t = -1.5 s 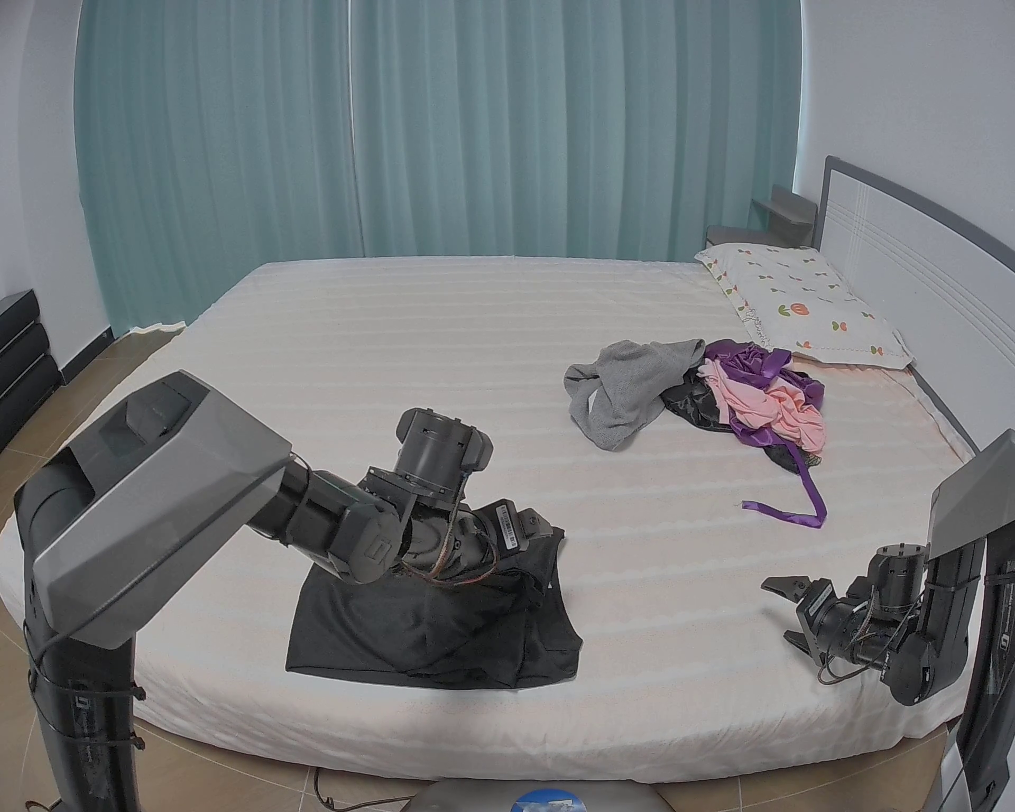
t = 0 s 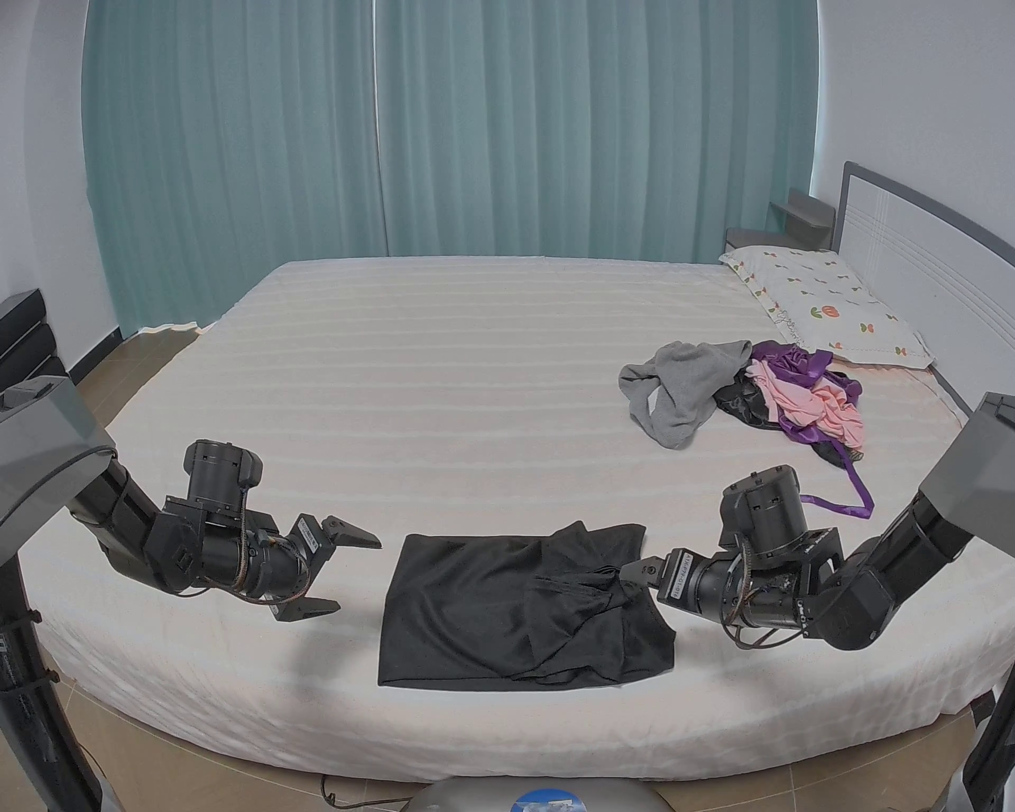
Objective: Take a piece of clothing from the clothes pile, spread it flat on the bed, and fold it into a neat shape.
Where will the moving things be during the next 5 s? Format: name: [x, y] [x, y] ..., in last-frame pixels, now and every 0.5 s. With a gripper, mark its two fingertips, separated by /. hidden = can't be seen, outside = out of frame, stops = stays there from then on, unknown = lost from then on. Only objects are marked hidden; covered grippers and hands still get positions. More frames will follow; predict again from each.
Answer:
black shirt: [523, 612] [577, 616] [592, 619] stops
robot's right gripper: [627, 575]/[693, 601] [597, 589]/[671, 599] [628, 605]/[700, 610] [704, 628]/[774, 634] [715, 614]/[779, 630] [693, 610]/[715, 617] [729, 639]/[733, 640] [718, 636]/[761, 646] [661, 560]/[718, 590] [587, 588]/[649, 612] [599, 562]/[658, 590]

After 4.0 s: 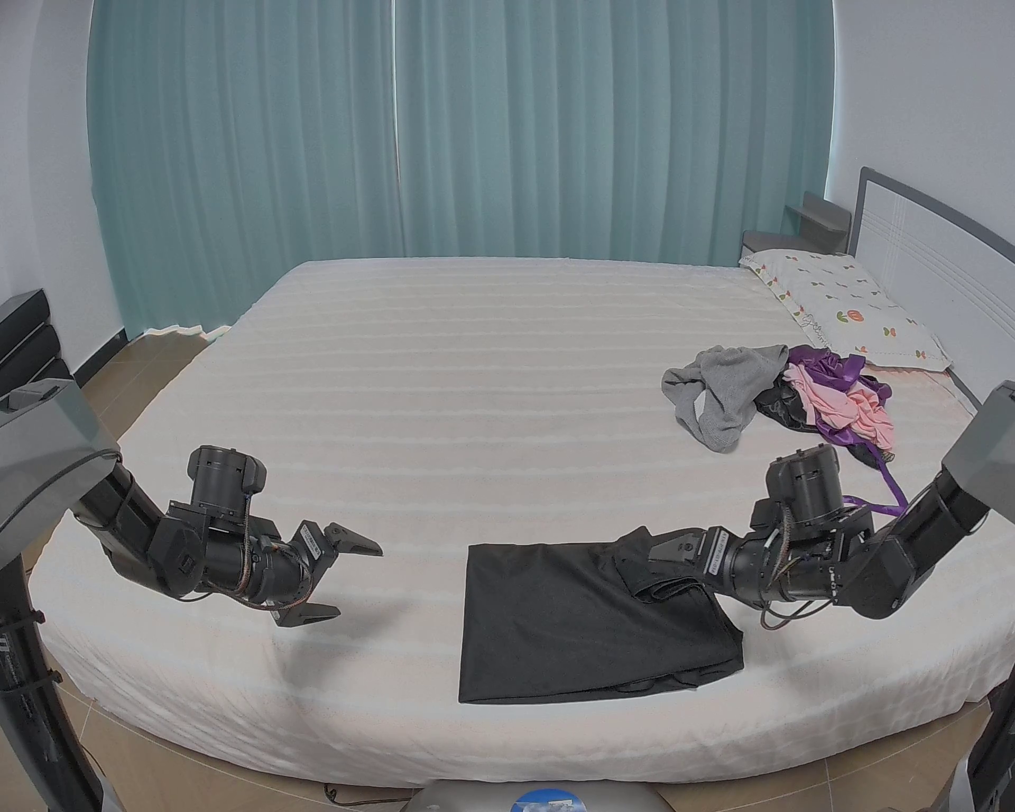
robot's right gripper: [656, 559]/[713, 589] [586, 589]/[648, 613] [603, 560]/[660, 588] [658, 522]/[708, 556] [646, 516]/[695, 547] [638, 522]/[689, 544] [648, 537]/[681, 547] [693, 525]/[696, 526] [698, 524]/[705, 527] [686, 543]/[734, 567] [690, 600]/[732, 622]

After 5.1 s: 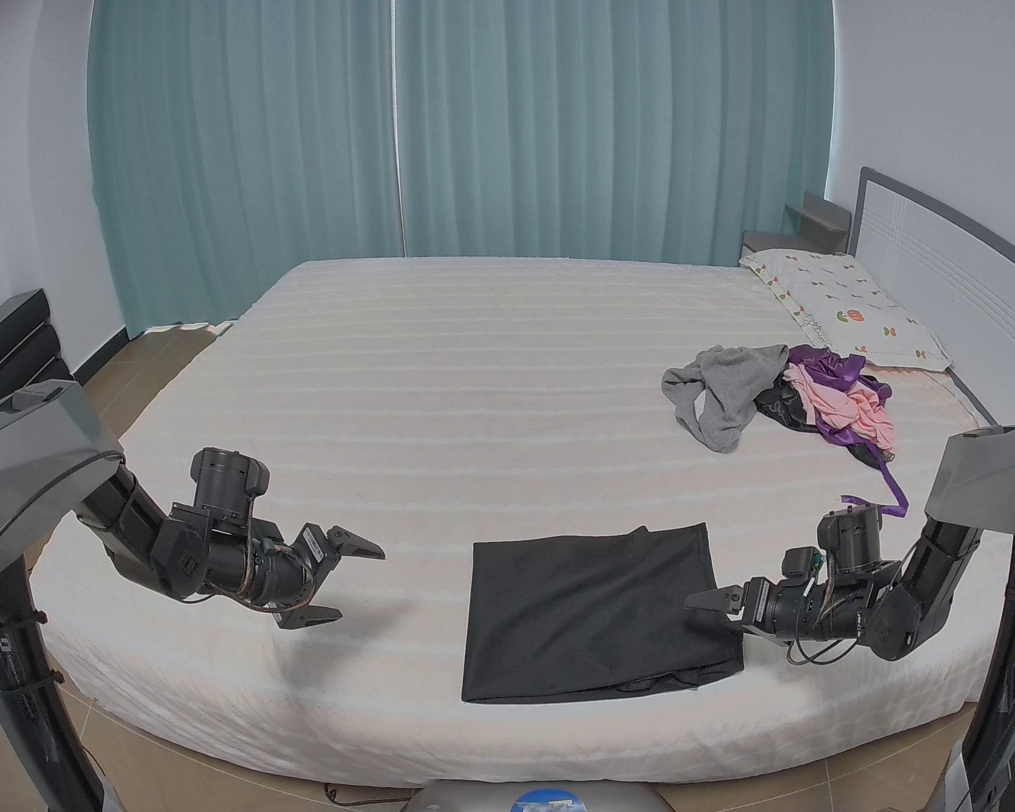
robot's right gripper: [690, 604]/[732, 626] [697, 624]/[729, 639] [727, 641]/[730, 642] [744, 647]/[746, 648] [714, 586]/[755, 606] [685, 516]/[726, 541] [670, 516]/[711, 539] [694, 530]/[696, 531] [709, 518]/[711, 520] [713, 521]/[715, 523] [712, 525]/[715, 527]

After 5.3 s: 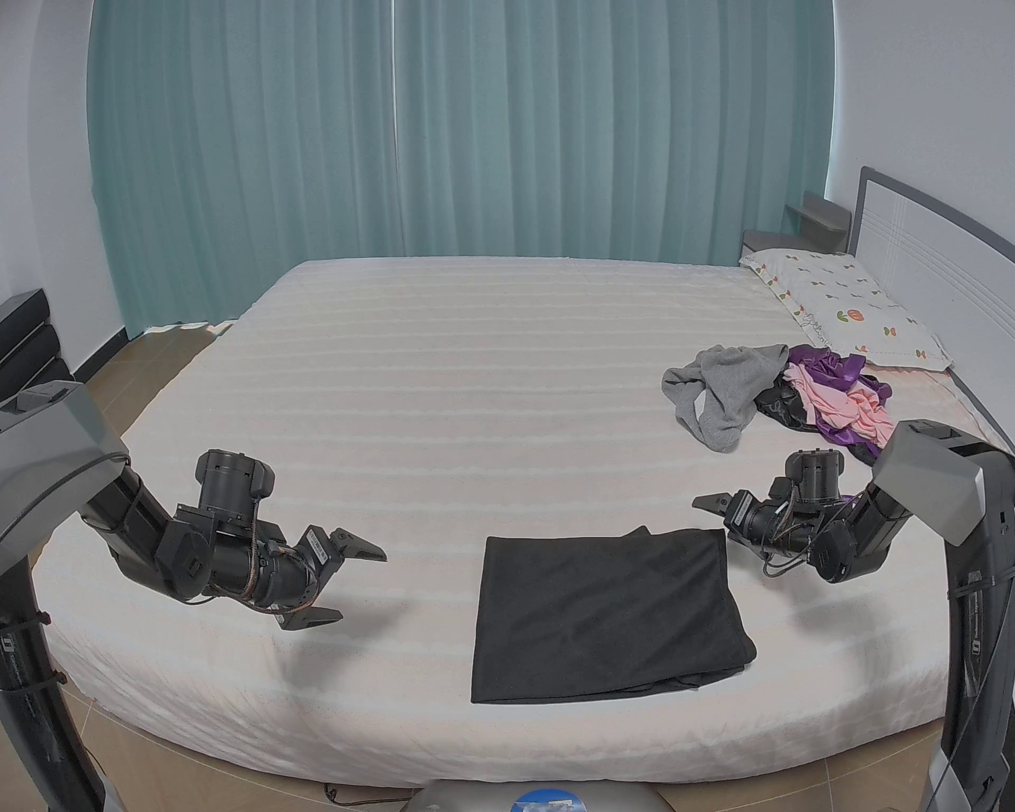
black shirt: [611, 615] [611, 615] [611, 615] [611, 615] [610, 613] [607, 603] [593, 598] [561, 599] [525, 606] stops
robot's left gripper: [341, 616]/[384, 559] [342, 617]/[384, 560] [342, 617]/[384, 560] [342, 616]/[385, 560] [342, 616]/[385, 560] [342, 616]/[385, 560] [346, 601]/[386, 542] [347, 602]/[388, 543] [347, 596]/[401, 557] [383, 595]/[440, 570] [396, 596]/[439, 578]
robot's right gripper: [697, 507]/[730, 538] [712, 550]/[748, 584] [716, 625]/[755, 648] [740, 658]/[743, 659] [730, 650]/[758, 665] [751, 598]/[783, 632] [753, 583]/[783, 620] [753, 570]/[782, 610] [736, 572]/[766, 611] [726, 575]/[757, 613] [724, 578]/[755, 616]

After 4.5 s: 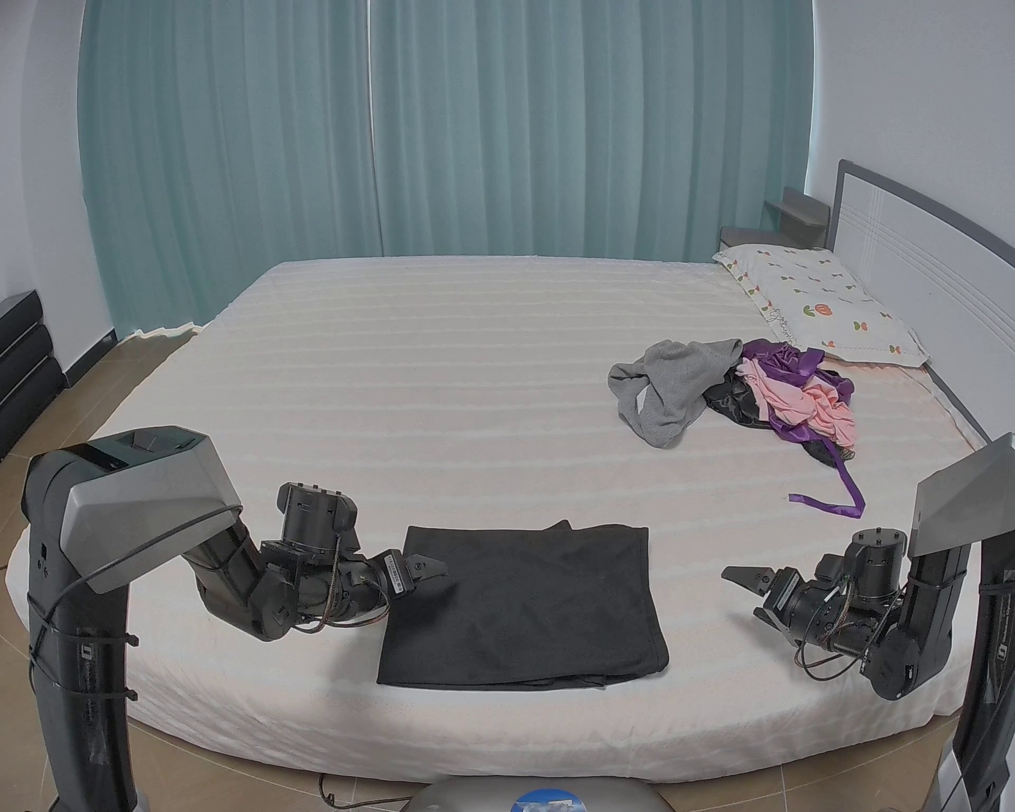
black shirt: [525, 607] [524, 608] [522, 609] [520, 609] [520, 610] [519, 614] [519, 617] [519, 620] [516, 621] [514, 625] [514, 631]
robot's left gripper: [383, 595]/[440, 570] [396, 596]/[439, 578] [408, 594]/[412, 592] [405, 591]/[409, 589] [402, 592]/[406, 591] [397, 592]/[400, 591] [392, 593]/[395, 591] [390, 594]/[393, 592] [386, 592]/[390, 590] [380, 600]/[383, 597] [381, 609]/[385, 607]
robot's right gripper: [726, 575]/[757, 613] [724, 578]/[755, 616] [726, 577]/[757, 615] [726, 578]/[757, 615] [724, 578]/[755, 615] [710, 580]/[743, 615] [693, 576]/[728, 610] [683, 577]/[719, 610] [678, 575]/[715, 609] [663, 576]/[702, 609] [651, 571]/[692, 603]

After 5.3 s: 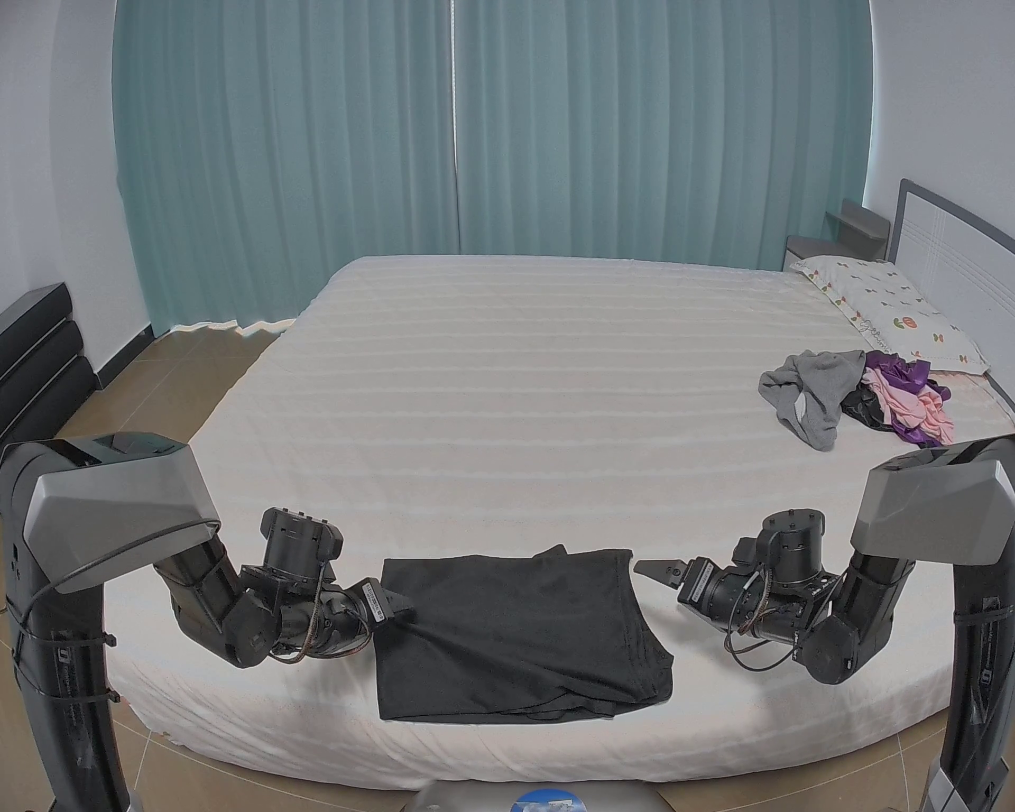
robot's left gripper: [368, 627]/[407, 607] [356, 607]/[406, 561] [352, 596]/[398, 547] [351, 595]/[397, 546] [350, 594]/[396, 545] [350, 594]/[396, 545] [350, 593]/[396, 544] [339, 590]/[385, 539] [282, 558]/[327, 500] [156, 531]/[208, 487] [46, 577]/[95, 557]
robot's right gripper: [639, 569]/[682, 600] [611, 537]/[656, 568] [583, 529]/[629, 560] [613, 542]/[616, 544] [630, 528]/[633, 530] [636, 526]/[638, 528] [635, 532]/[642, 536] [650, 510]/[694, 546] [758, 482]/[798, 527] [902, 504]/[934, 533] [935, 644]/[971, 636]

